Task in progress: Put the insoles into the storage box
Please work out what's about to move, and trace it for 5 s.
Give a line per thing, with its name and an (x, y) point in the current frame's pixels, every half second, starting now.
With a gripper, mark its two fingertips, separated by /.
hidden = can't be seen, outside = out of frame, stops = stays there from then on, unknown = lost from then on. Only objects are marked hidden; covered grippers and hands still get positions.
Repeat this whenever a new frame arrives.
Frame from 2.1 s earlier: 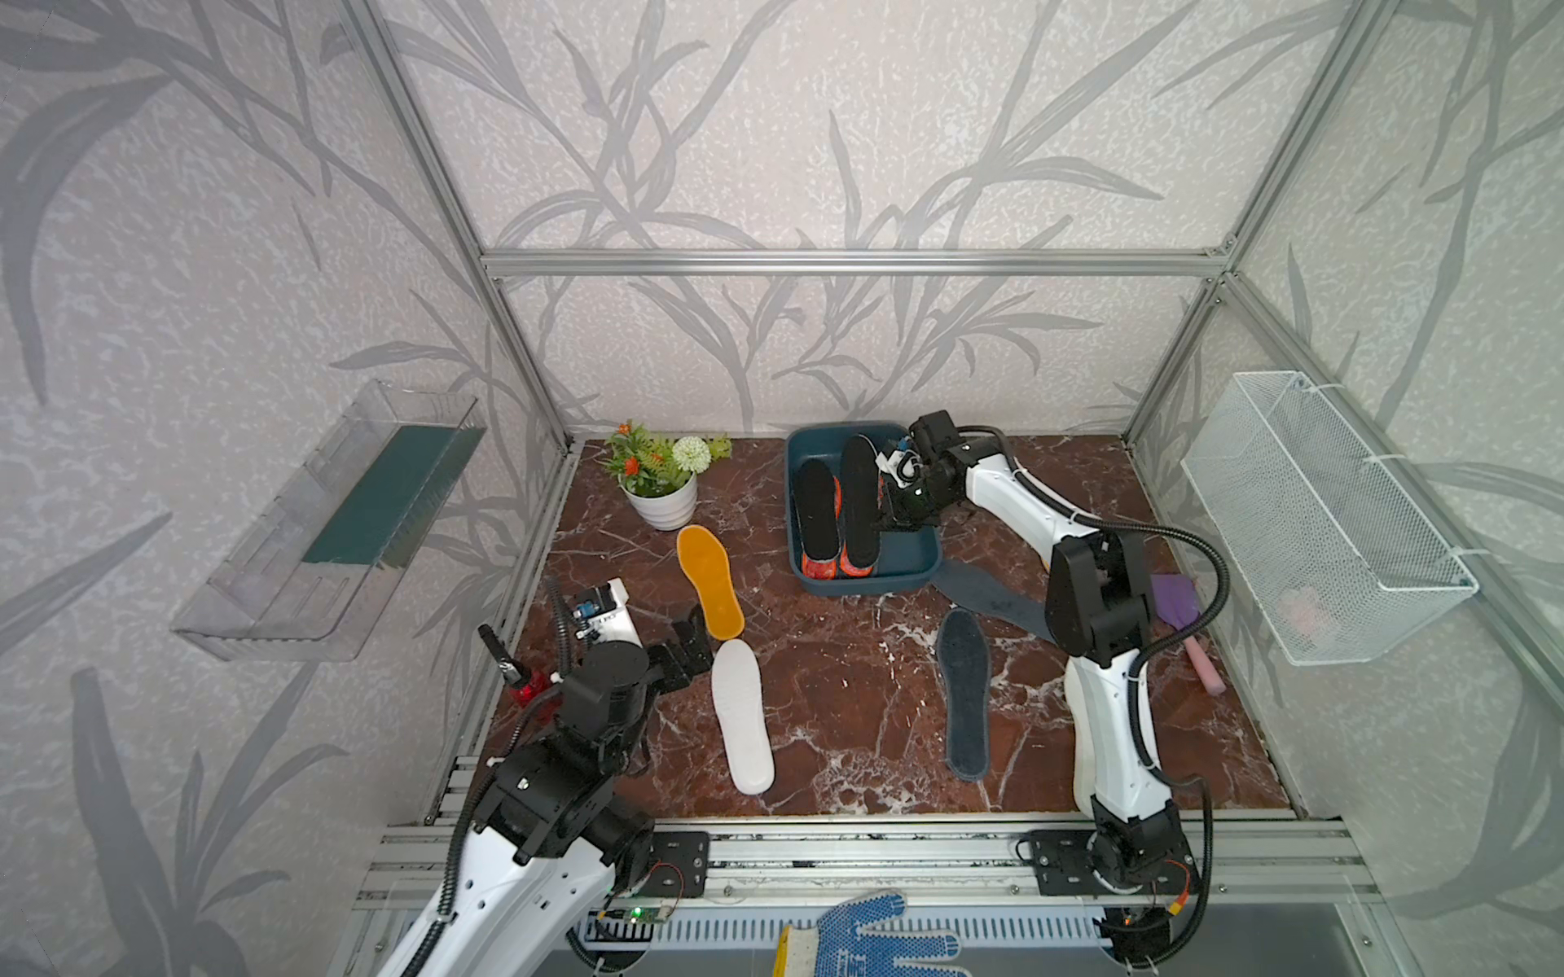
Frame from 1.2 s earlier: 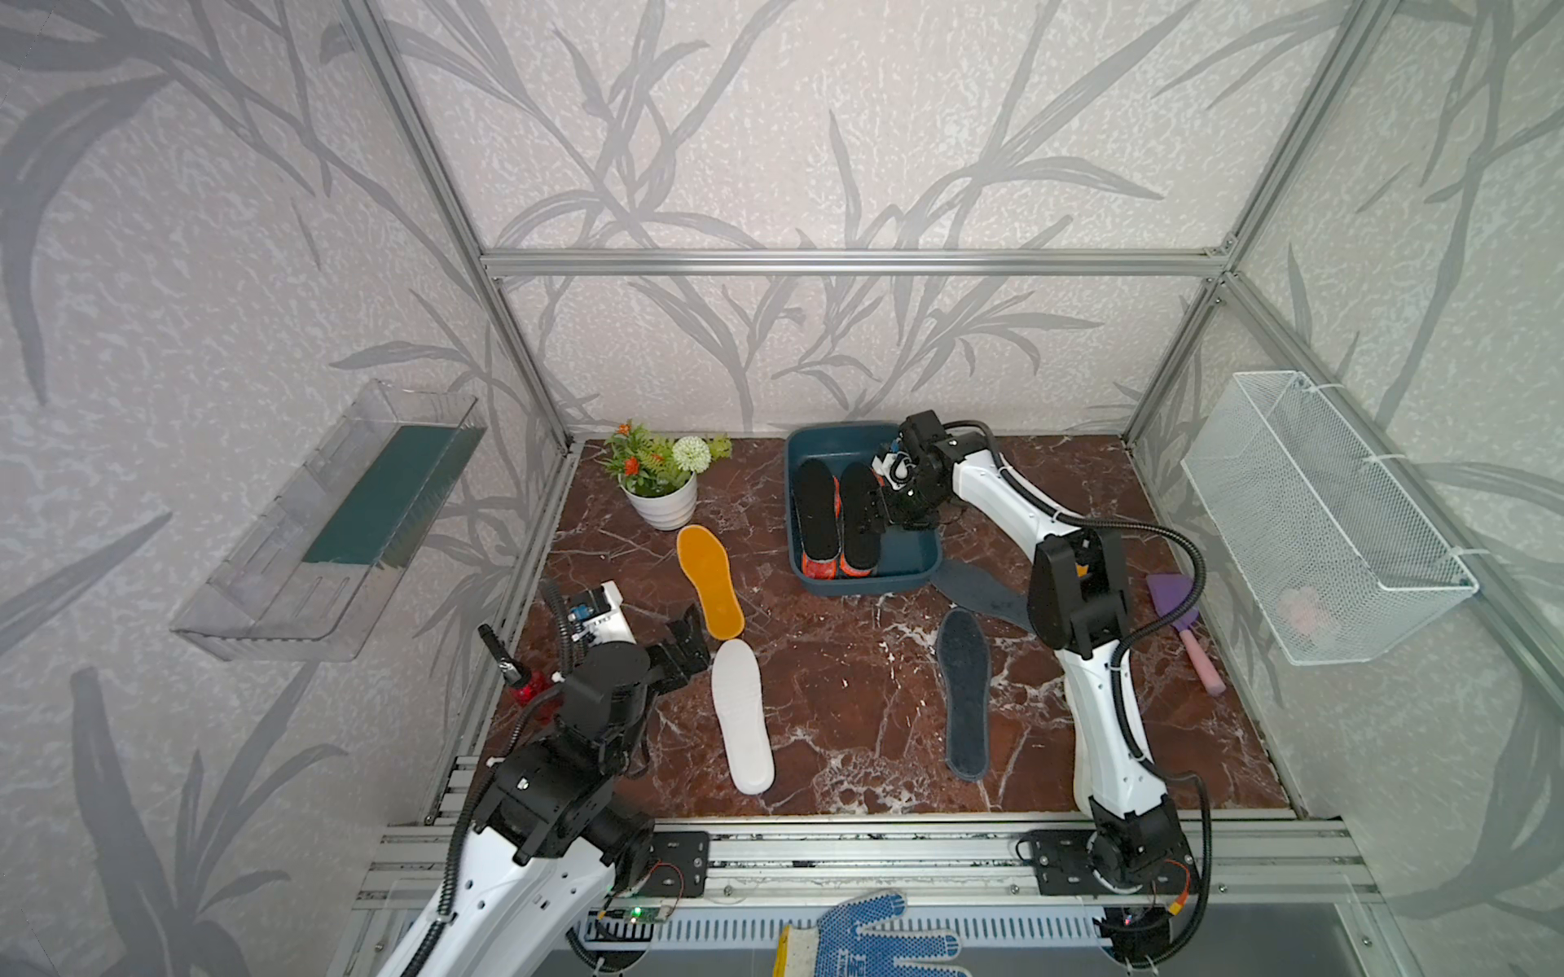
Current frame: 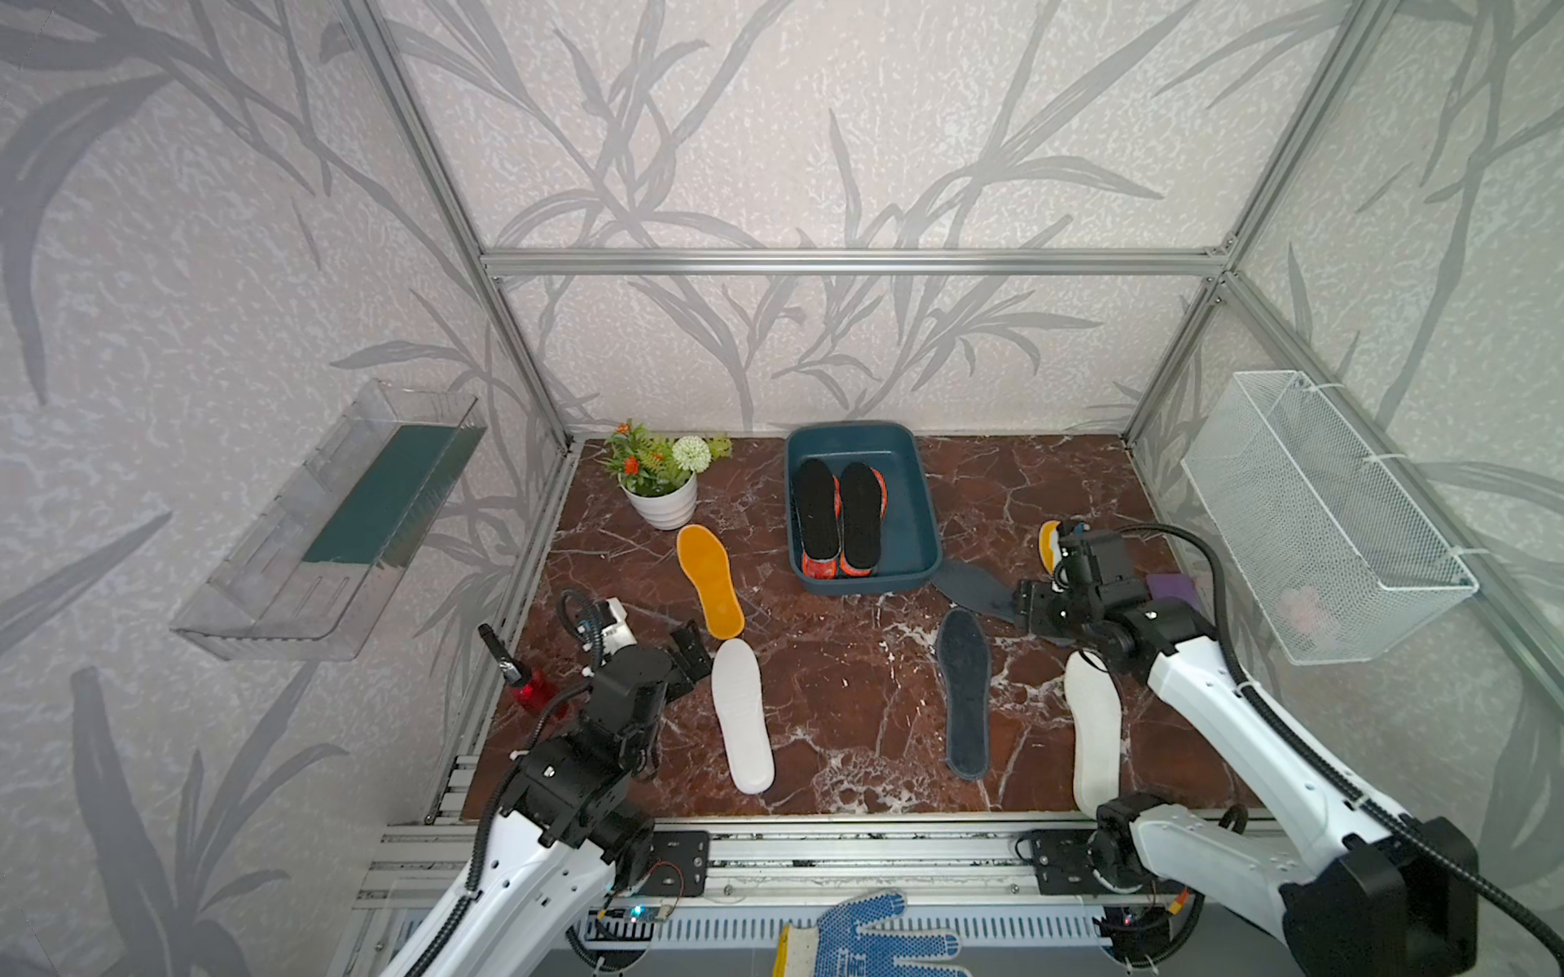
robot's left gripper: (634, 656)/(693, 625) (637, 654)/(696, 623) (637, 653)/(695, 622) (637, 653)/(696, 622) (643, 651)/(701, 621) (649, 643)/(706, 613) (660, 635)/(717, 606) (668, 624)/(725, 598) stops
robot's right gripper: (1012, 601)/(1060, 607) (988, 571)/(1024, 573) (966, 577)/(1001, 576) (974, 573)/(1000, 572) (983, 562)/(1013, 564) (990, 565)/(992, 565) (997, 545)/(1002, 546) (969, 568)/(1004, 564) (968, 577)/(1004, 573) (990, 570)/(992, 570) (1007, 574)/(1009, 574)

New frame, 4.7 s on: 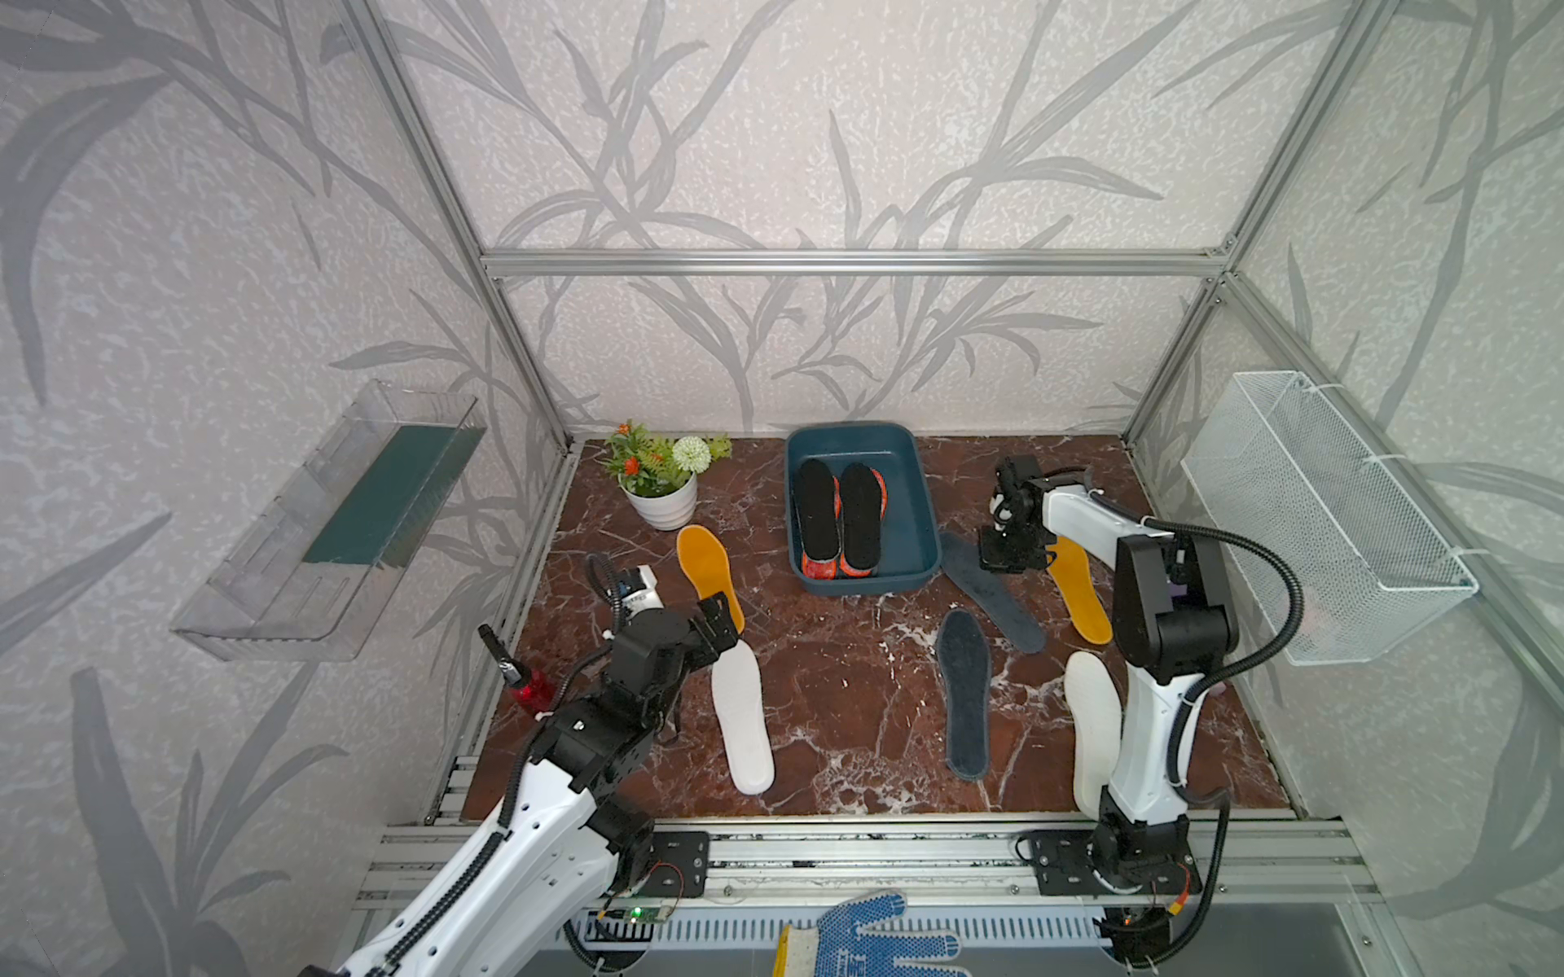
dark gray insole: (990, 589) (990, 594) (990, 596) (982, 612) (980, 614) (996, 593) (977, 581) (905, 588) (877, 585) (863, 586) (857, 577)
robot's left gripper: (665, 623)/(722, 596) (680, 617)/(735, 591) (685, 610)/(740, 585) (687, 610)/(742, 586) (691, 608)/(747, 585) (695, 603)/(750, 581) (757, 574)/(799, 558) (820, 573)/(859, 563) (847, 576)/(864, 571) (841, 553)/(842, 552) (845, 555)/(846, 555)
robot's right gripper: (991, 570)/(994, 570) (1002, 588)/(1022, 591) (991, 603)/(1023, 607) (986, 631)/(1017, 635) (984, 638)/(1011, 640) (999, 637)/(1002, 638) (987, 618)/(990, 618) (917, 627)/(920, 626) (893, 626)/(897, 625) (878, 626)/(910, 618) (921, 592)/(944, 586)

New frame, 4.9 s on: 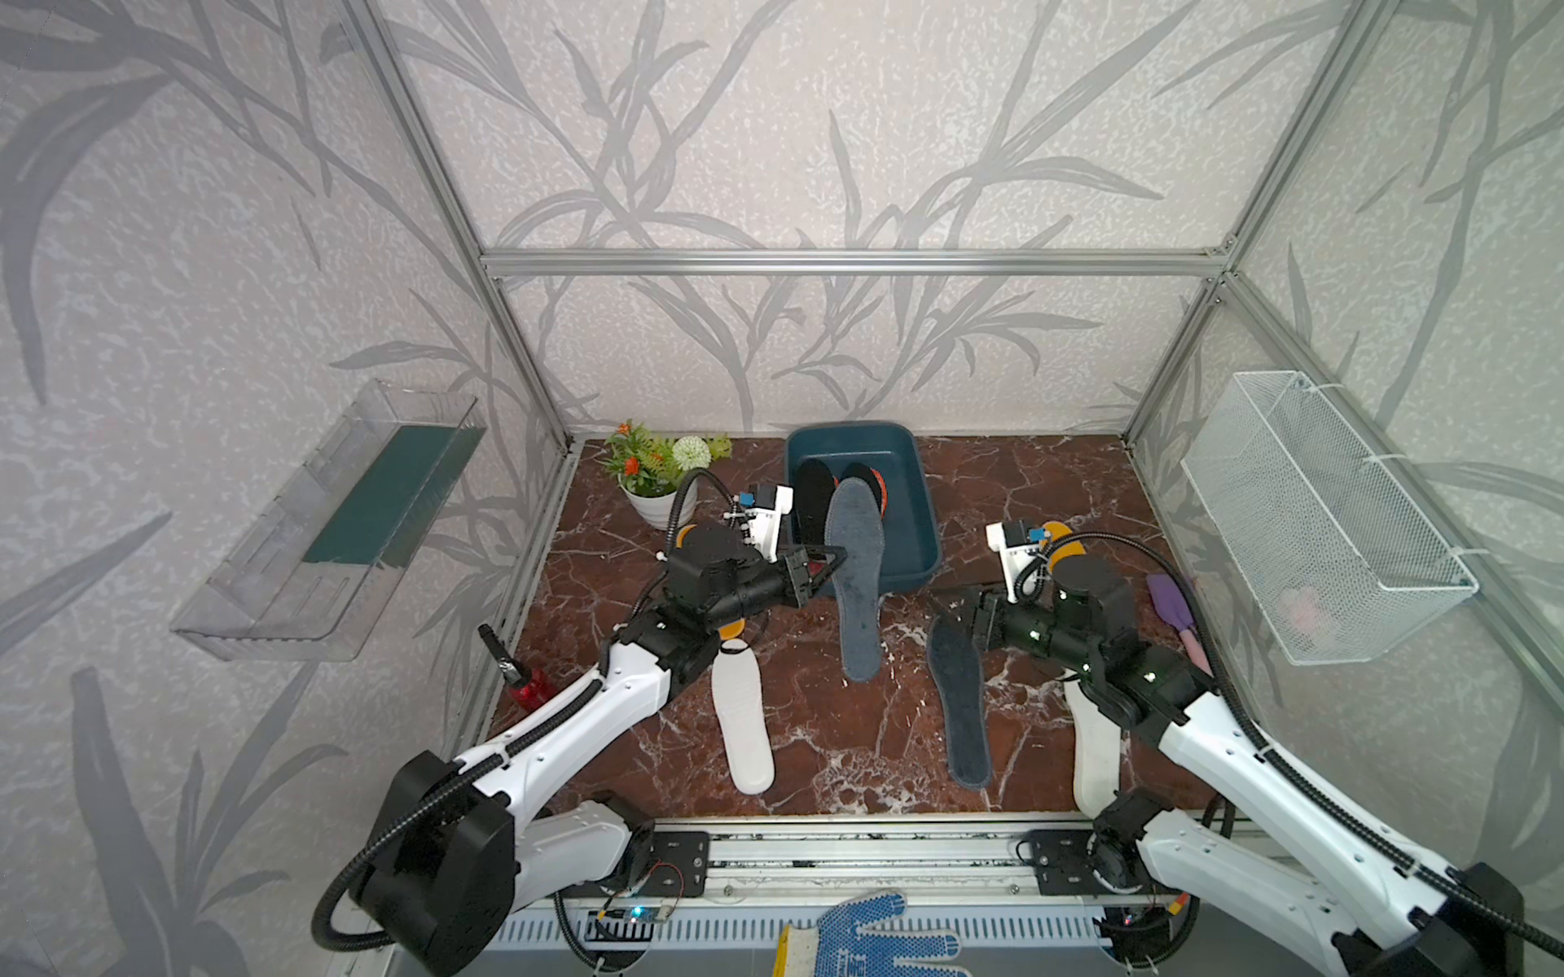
dark gray insole: (855, 576) (863, 581) (861, 580) (861, 574) (864, 541) (838, 502) (819, 488) (815, 491) (816, 501) (819, 515) (819, 515)
robot's left gripper: (843, 552)/(843, 552) (851, 559)/(852, 559) (852, 558)/(853, 558) (848, 557)/(849, 557) (763, 552)/(816, 551) (661, 602)/(725, 588) (633, 627)/(698, 606) stops
robot's right gripper: (926, 595)/(954, 590) (886, 596)/(898, 592) (872, 586)/(877, 584) (866, 588)/(868, 587) (879, 551)/(881, 551) (839, 498)/(841, 499) (825, 487)/(827, 488) (818, 491)/(820, 491) (818, 503)/(822, 504) (802, 517)/(846, 514) (847, 506)/(899, 496)

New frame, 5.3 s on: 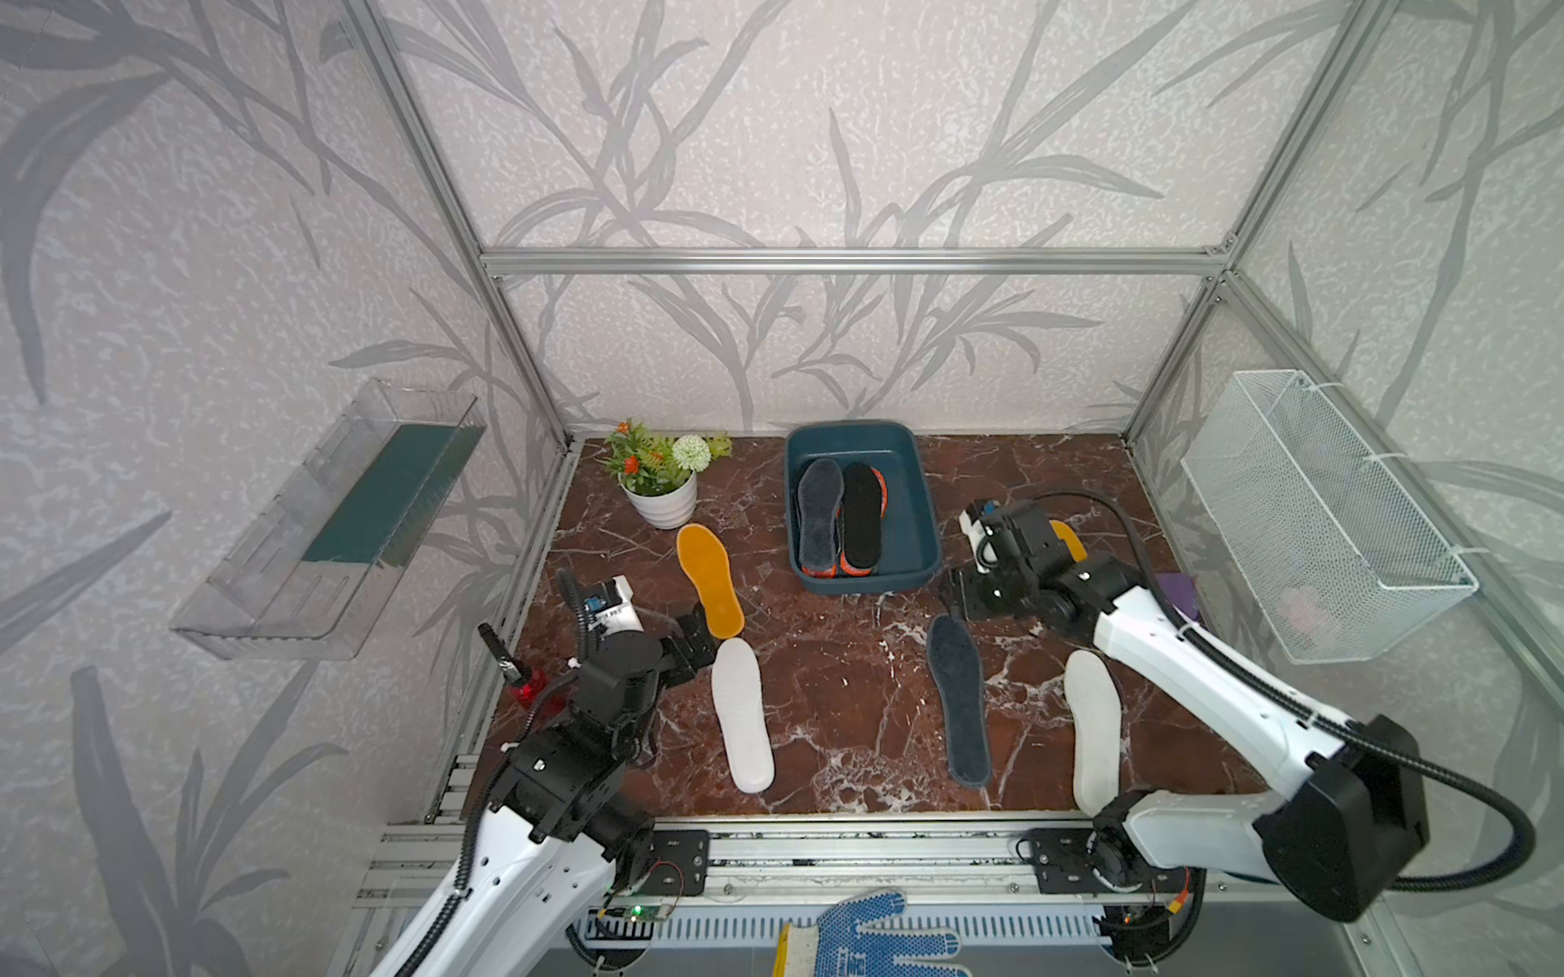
dark gray insole: (960, 699) (960, 699) (960, 699) (957, 696) (961, 683) (960, 655) (899, 634) (859, 625) (844, 611) (837, 597) (835, 589)
robot's left gripper: (638, 631)/(701, 608) (643, 639)/(704, 614) (644, 639)/(705, 614) (645, 639)/(705, 614) (663, 631)/(718, 608) (761, 607)/(798, 602) (834, 596)/(860, 599) (865, 591)/(868, 591) (849, 571)/(850, 571) stops
robot's right gripper: (940, 593)/(981, 588) (975, 666)/(1004, 666) (966, 671)/(992, 672) (968, 671)/(980, 672) (973, 666)/(976, 666) (990, 624)/(993, 624) (907, 602)/(910, 602) (871, 598)/(873, 597) (915, 592)/(940, 594) (883, 601)/(900, 600) (849, 612)/(850, 611)

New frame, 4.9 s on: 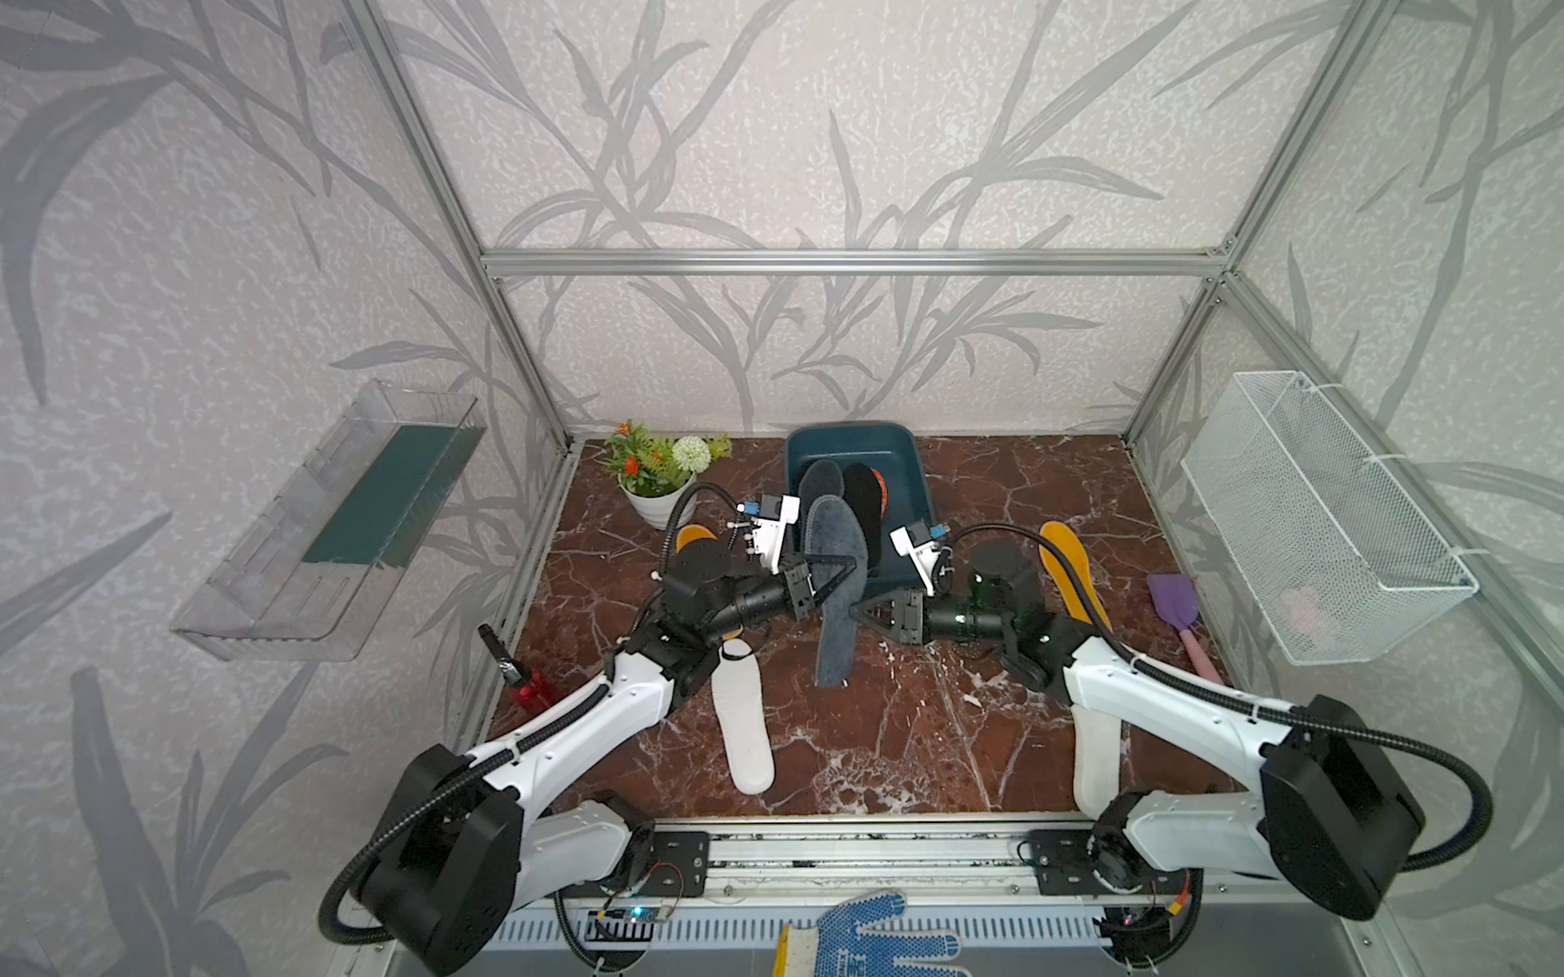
dark gray insole: (836, 589) (836, 586) (877, 545) (884, 515) (857, 503) (856, 501) (858, 507) stops
robot's left gripper: (854, 564)/(855, 564) (841, 557)/(857, 561) (769, 548)/(820, 546) (668, 598)/(730, 581) (640, 622)/(703, 599) (639, 628)/(701, 603) (636, 630)/(699, 604) (634, 645)/(695, 616) (643, 653)/(703, 624) (676, 691)/(703, 674) (701, 729)/(720, 716)
robot's right gripper: (849, 612)/(854, 612) (856, 611)/(857, 611) (907, 577)/(908, 577) (887, 513)/(889, 513) (869, 506)/(870, 506) (866, 504)/(868, 505) (861, 510)/(885, 512) (864, 486)/(913, 475) (946, 598)/(1002, 589) (940, 586)/(997, 582) (937, 589)/(993, 584)

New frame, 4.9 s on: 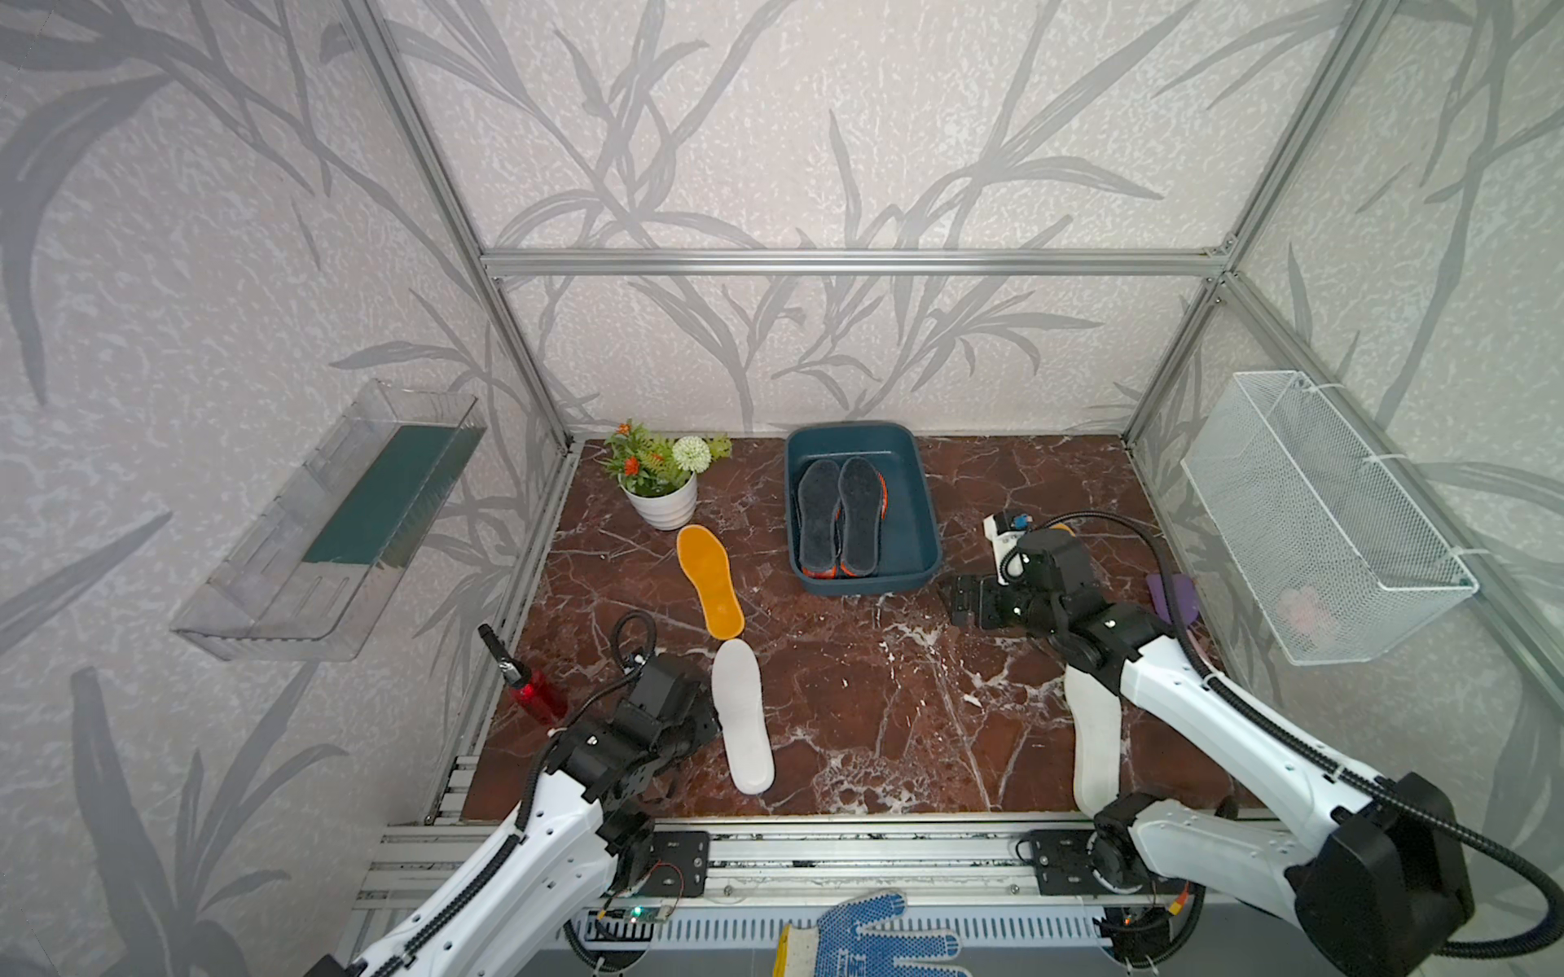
white insole: (743, 716) (743, 715) (750, 709) (756, 679) (780, 623) (812, 586) (814, 584) (822, 563) (848, 501) (821, 482) (819, 501)
robot's left gripper: (696, 727)/(715, 713) (717, 734)/(730, 724) (731, 723)/(732, 722) (735, 688)/(736, 687) (768, 616)/(769, 616) (794, 594)/(796, 594) (794, 592)/(795, 592) (750, 591)/(802, 592) (672, 617)/(731, 607) (648, 641)/(707, 625) (646, 643)/(706, 627)
robot's right gripper: (938, 588)/(994, 583) (937, 589)/(993, 584) (937, 589)/(993, 584) (933, 591)/(988, 587) (898, 596)/(931, 586) (841, 613)/(852, 608) (824, 608)/(825, 607) (841, 591)/(843, 590) (862, 518)/(864, 518) (835, 493)/(837, 493) (834, 510)/(836, 510)

